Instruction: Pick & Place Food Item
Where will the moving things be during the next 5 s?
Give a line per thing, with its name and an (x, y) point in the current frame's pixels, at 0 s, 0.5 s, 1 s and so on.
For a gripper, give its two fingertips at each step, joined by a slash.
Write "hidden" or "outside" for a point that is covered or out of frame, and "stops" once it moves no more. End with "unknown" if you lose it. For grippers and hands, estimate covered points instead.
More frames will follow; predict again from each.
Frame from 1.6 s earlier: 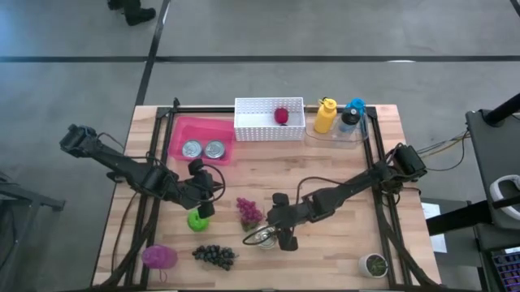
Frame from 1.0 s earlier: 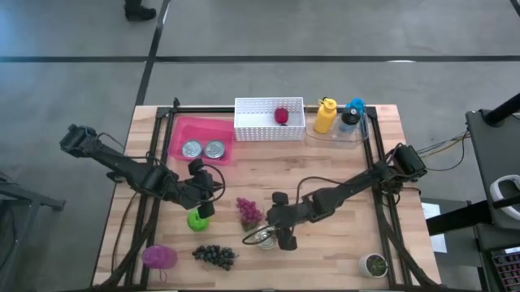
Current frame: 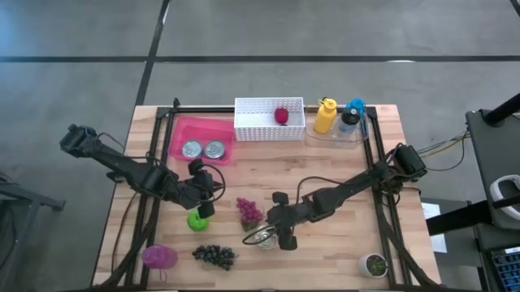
robot's right gripper: (267, 230)/(266, 223) (268, 229)/(267, 224) (267, 228)/(267, 225) (267, 227)/(267, 225) (267, 227)/(267, 225) (268, 225)/(268, 223) (269, 226)/(268, 225) (268, 222)/(268, 221) stops

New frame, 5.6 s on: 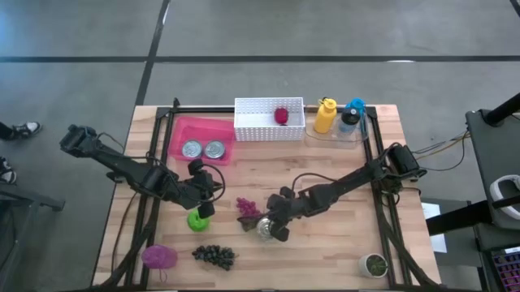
robot's right gripper: (268, 217)/(269, 216) (271, 216)/(272, 214) (271, 214)/(272, 213) (272, 213)/(273, 211) (277, 206)/(278, 204) (281, 228)/(282, 226) (290, 233)/(290, 231) (294, 234)/(294, 232) (292, 236)/(294, 227) (291, 238)/(294, 224) (288, 233)/(293, 221)

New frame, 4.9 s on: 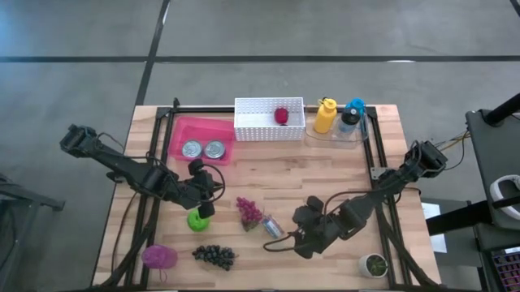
robot's right gripper: (289, 233)/(293, 220) (284, 237)/(289, 224) (284, 232)/(290, 220) (282, 233)/(290, 221) (280, 234)/(290, 216) (274, 237)/(285, 218) (273, 234)/(283, 215) (273, 233)/(283, 214) stops

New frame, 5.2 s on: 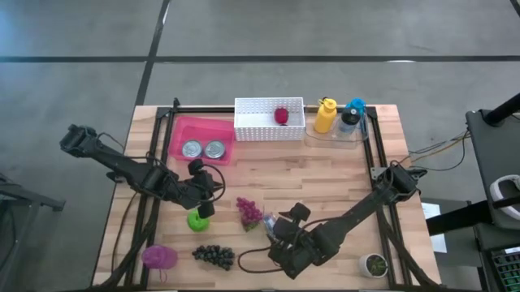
robot's right gripper: (268, 233)/(279, 213) (271, 242)/(275, 219) (278, 244)/(272, 224) (283, 242)/(268, 229) (283, 234)/(264, 230) (283, 227)/(264, 229) (284, 221)/(266, 228) (279, 214)/(263, 225) stops

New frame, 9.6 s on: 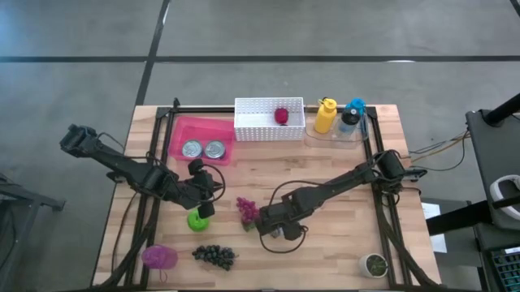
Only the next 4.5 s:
silver soda can: (274, 225) (272, 225) (271, 226) (270, 227) (271, 226) (275, 223) (275, 214) (271, 208) (264, 204) (261, 202)
robot's right gripper: (276, 221)/(268, 225) (276, 222)/(267, 224) (276, 223)/(267, 224) (276, 227)/(267, 227) (277, 226)/(267, 225) (280, 224)/(270, 220) (282, 216)/(272, 212) (281, 211)/(272, 207) (272, 209)/(264, 204) (265, 206)/(258, 201)

